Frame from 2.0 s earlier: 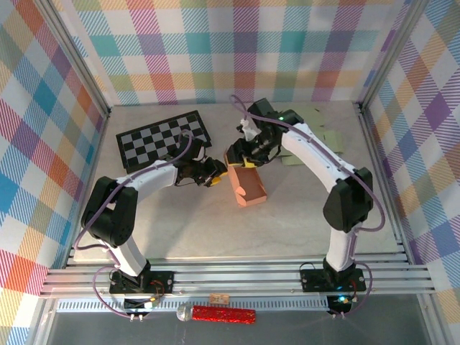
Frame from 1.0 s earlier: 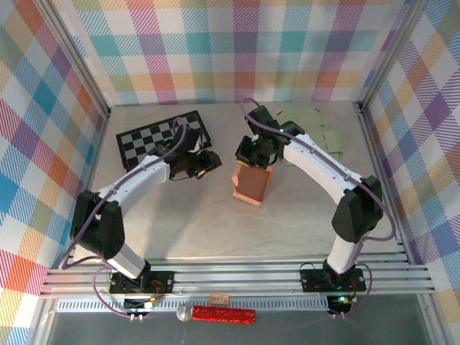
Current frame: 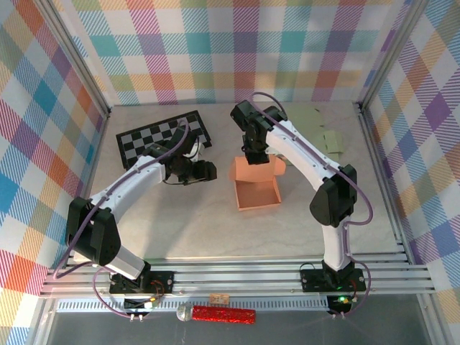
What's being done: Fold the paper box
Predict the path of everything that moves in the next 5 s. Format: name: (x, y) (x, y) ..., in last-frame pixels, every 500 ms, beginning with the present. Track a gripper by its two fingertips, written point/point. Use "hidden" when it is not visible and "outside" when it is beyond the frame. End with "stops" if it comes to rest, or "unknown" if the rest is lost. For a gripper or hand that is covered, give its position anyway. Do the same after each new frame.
salmon-pink paper box: (257, 181) (257, 181) (257, 179) (257, 178) (257, 178) (257, 177) (251, 172) (244, 161) (239, 160) (237, 163) (236, 166)
robot's left gripper: (200, 180)/(214, 178) (209, 178)/(223, 179) (217, 172)/(232, 176) (223, 166)/(235, 168) (227, 166)/(235, 168) (230, 167)/(233, 168) (227, 164)/(227, 164) (220, 149)/(221, 149) (220, 148)/(220, 148) (219, 151)/(219, 151) (219, 155)/(219, 155)
robot's right gripper: (254, 157)/(254, 158) (254, 154)/(257, 161) (259, 138)/(266, 148) (287, 144)/(298, 146) (280, 160)/(289, 159) (277, 162)/(280, 161) (271, 161)/(271, 161) (263, 149)/(263, 149) (256, 151)/(257, 151) (254, 157)/(255, 157) (247, 165)/(255, 165)

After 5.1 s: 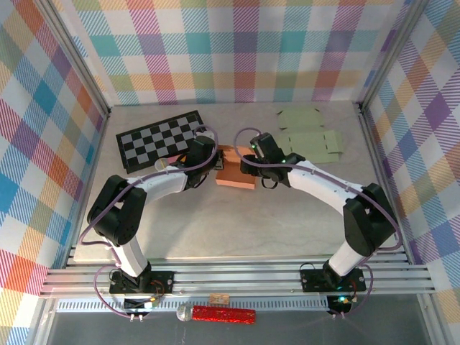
robot's left gripper: (219, 155)/(220, 155) (219, 155)/(219, 155) (220, 153)/(220, 153) (222, 151)/(222, 151) (224, 150)/(224, 150) (222, 158)/(225, 158) (220, 163)/(225, 163) (216, 169)/(228, 167) (212, 180)/(225, 175) (193, 153)/(208, 144) (201, 156)/(215, 150)
robot's right gripper: (244, 165)/(256, 166) (244, 155)/(261, 160) (269, 129)/(279, 140) (258, 140)/(265, 150) (254, 150)/(260, 159) (252, 158)/(257, 165) (251, 164)/(256, 170) (250, 165)/(255, 170) (250, 167)/(255, 171) (251, 167)/(257, 173) (250, 171)/(259, 177)

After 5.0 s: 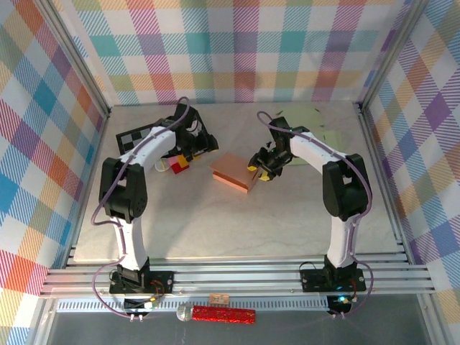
salmon-pink paper box: (235, 172) (235, 174) (237, 177) (239, 185) (234, 186) (234, 188) (234, 188) (235, 185) (232, 184) (229, 182) (230, 179)
robot's left gripper: (201, 157)/(216, 150) (209, 166)/(221, 162) (213, 174)/(222, 172) (213, 191)/(221, 188) (208, 184)/(217, 179) (205, 189)/(213, 185) (210, 188)/(214, 185) (213, 186)/(214, 185) (209, 187)/(209, 187) (206, 189)/(208, 188) (208, 181)/(212, 177)
robot's right gripper: (250, 171)/(259, 177) (251, 175)/(261, 181) (253, 176)/(262, 181) (253, 179)/(262, 182) (249, 183)/(256, 185) (247, 179)/(259, 183) (245, 174)/(257, 181) (241, 175)/(253, 182) (237, 172)/(249, 181) (231, 173)/(240, 180) (230, 175)/(237, 180)

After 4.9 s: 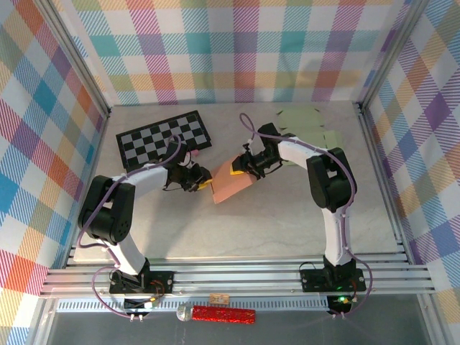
salmon-pink paper box: (230, 179) (230, 178) (233, 183) (239, 189) (245, 189) (251, 187) stops
robot's left gripper: (207, 183)/(211, 180) (211, 179)/(215, 175) (206, 153)/(214, 148) (201, 171)/(211, 170) (211, 179)/(221, 183) (233, 177)/(240, 189) (233, 171)/(240, 185) (235, 172)/(244, 190) (239, 177)/(246, 194) stops
robot's right gripper: (230, 174)/(238, 179) (231, 175)/(237, 180) (236, 176)/(242, 184) (245, 187)/(247, 197) (253, 185)/(255, 196) (258, 183)/(261, 196) (259, 182)/(263, 194) (259, 184)/(263, 194) (260, 177)/(264, 191) (273, 166)/(281, 182) (289, 166)/(297, 168)

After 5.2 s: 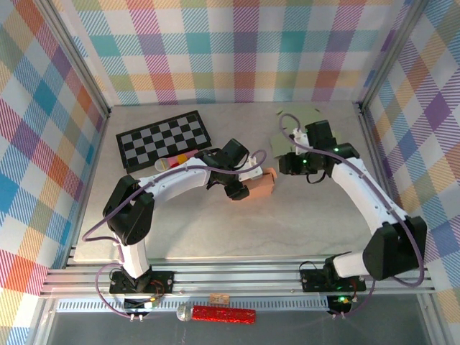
robot's left gripper: (239, 179)/(244, 193) (239, 181)/(244, 192) (239, 181)/(244, 192) (239, 181)/(244, 192) (239, 181)/(244, 192) (239, 181)/(244, 192) (237, 178)/(245, 190) (234, 168)/(244, 176) (212, 176)/(220, 179) (216, 187)/(223, 188) (218, 183)/(222, 184)
robot's right gripper: (280, 167)/(287, 167) (272, 173)/(280, 171) (271, 172)/(277, 169) (271, 173)/(275, 171) (272, 172)/(272, 171) (271, 173)/(271, 173) (268, 173)/(268, 172) stops

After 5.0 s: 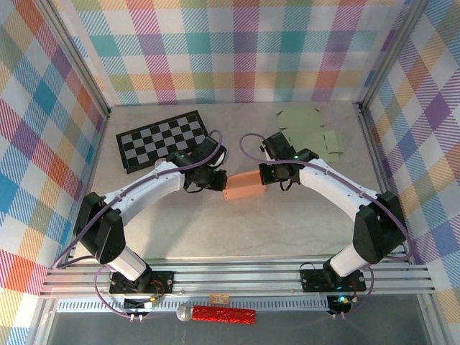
robot's right gripper: (266, 174)/(267, 174) (267, 174)/(267, 174) (266, 176)/(266, 176) (266, 176)/(266, 176) (266, 179)/(266, 179) (257, 185)/(272, 184) (266, 168)/(276, 184) (263, 174)/(267, 190) (263, 178)/(267, 189) stops

